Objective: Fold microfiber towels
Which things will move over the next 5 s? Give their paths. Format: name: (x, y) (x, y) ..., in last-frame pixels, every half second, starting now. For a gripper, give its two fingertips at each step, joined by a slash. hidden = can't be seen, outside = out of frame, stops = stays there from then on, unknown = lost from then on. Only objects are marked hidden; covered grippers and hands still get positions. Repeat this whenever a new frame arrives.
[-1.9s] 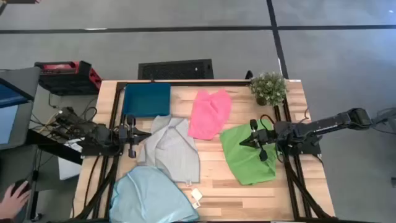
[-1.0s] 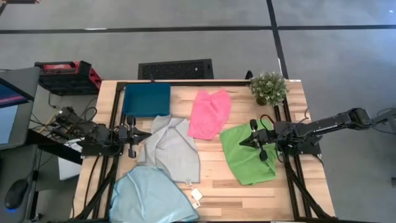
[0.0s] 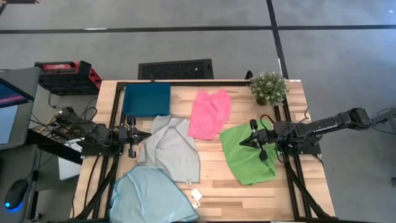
robot's left gripper: (152, 135)/(152, 135) (151, 128)/(151, 128) (146, 114)/(146, 114) (157, 111)/(157, 111) (167, 119)/(167, 119) stops
robot's right gripper: (239, 145)/(239, 143) (239, 145)/(239, 143) (239, 140)/(239, 138) (237, 126)/(237, 124) (240, 128)/(239, 126) (238, 129)/(238, 128) (242, 127)/(242, 127) (261, 128)/(261, 128) (261, 125)/(265, 125) (262, 122)/(268, 121) (261, 122)/(266, 122)

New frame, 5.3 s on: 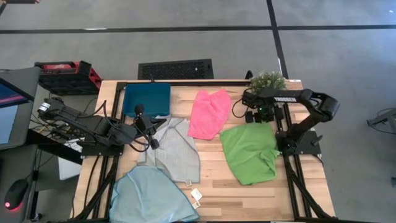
robot's left gripper: (167, 120)/(167, 120) (167, 120)/(167, 120) (167, 120)/(167, 120) (168, 121)/(168, 121) (168, 123)/(168, 123) (168, 123)/(168, 123) (168, 122)/(168, 122) (170, 124)/(170, 124) (177, 128)/(177, 128) (193, 138)/(194, 142) (206, 142)/(207, 148)
robot's right gripper: (261, 123)/(266, 123) (255, 129)/(259, 127) (245, 139)/(250, 138) (243, 131)/(247, 130) (244, 130)/(249, 129) (245, 132)/(249, 131) (246, 132)/(246, 132) (246, 131)/(246, 131) (241, 123)/(241, 123) (239, 122)/(239, 122) (237, 121)/(237, 121)

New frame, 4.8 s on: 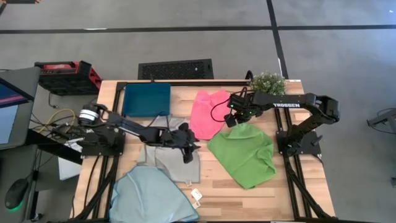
green microfiber towel: (244, 154) (244, 154) (244, 154) (244, 154) (244, 153) (241, 152) (233, 145) (227, 126) (223, 104) (219, 89) (221, 111)
robot's left gripper: (200, 141)/(201, 146) (211, 144)/(212, 149) (208, 142)/(209, 147) (208, 142)/(209, 147) (209, 145)/(210, 148) (209, 145)/(209, 145) (207, 130)/(207, 130) (201, 104)/(201, 104) (196, 78)/(196, 78) (198, 77)/(198, 77) (196, 109)/(196, 109)
robot's right gripper: (237, 121)/(237, 121) (237, 121)/(237, 121) (237, 121)/(237, 121) (237, 121)/(237, 121) (237, 121)/(237, 121) (240, 121)/(240, 121) (244, 115)/(244, 115) (251, 97)/(251, 97) (249, 75)/(249, 75) (255, 73)/(255, 73) (257, 100)/(257, 100)

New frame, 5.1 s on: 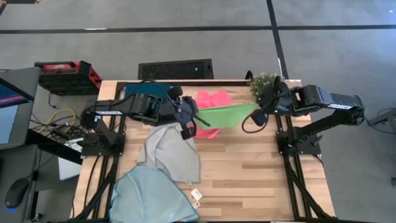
green microfiber towel: (222, 115) (219, 115) (224, 110) (220, 132) (214, 147) (211, 152) (211, 151) (211, 150) stops
robot's left gripper: (196, 111)/(196, 111) (197, 100)/(197, 100) (205, 100)/(205, 100) (192, 140)/(192, 140) (187, 166)/(187, 166) (182, 173)/(182, 173) (180, 163)/(180, 163) (182, 147)/(182, 147) (183, 144)/(183, 144) (182, 137)/(185, 141) (181, 139)/(185, 145)
robot's right gripper: (257, 101)/(257, 101) (263, 92)/(263, 92) (269, 87)/(269, 87) (259, 123)/(259, 123) (255, 153)/(255, 153) (248, 163)/(248, 163) (242, 148)/(242, 148) (240, 134)/(240, 134) (240, 133)/(241, 132) (238, 134)/(241, 130) (243, 140)/(245, 132)

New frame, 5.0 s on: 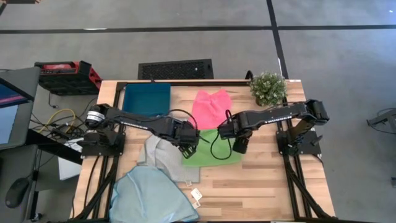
green microfiber towel: (211, 148) (210, 147) (210, 147) (210, 147) (208, 146) (204, 147) (201, 148) (198, 148) stops
robot's right gripper: (243, 140)/(245, 132) (239, 163)/(236, 157) (238, 163)/(236, 158) (239, 162)/(237, 157) (239, 156)/(239, 155) (226, 148)/(225, 148) (209, 143)/(208, 143) (199, 146)/(199, 146) (193, 145)/(193, 145) (193, 146)/(192, 144) (193, 149)/(189, 141)

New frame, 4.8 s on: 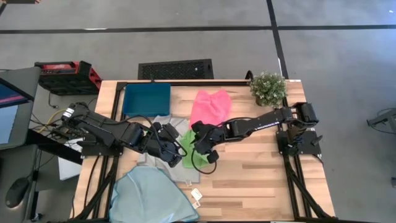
robot's left gripper: (175, 141)/(179, 147) (173, 142)/(177, 148) (179, 149)/(180, 157) (185, 157)/(185, 164) (184, 151)/(187, 156) (187, 153)/(191, 156) (187, 156)/(190, 160) (187, 159)/(190, 161) (187, 162)/(187, 162) (184, 166)/(184, 166) (182, 165)/(186, 167)
robot's right gripper: (193, 149)/(190, 143) (198, 148)/(195, 138) (215, 144)/(214, 134) (219, 138)/(220, 129) stops

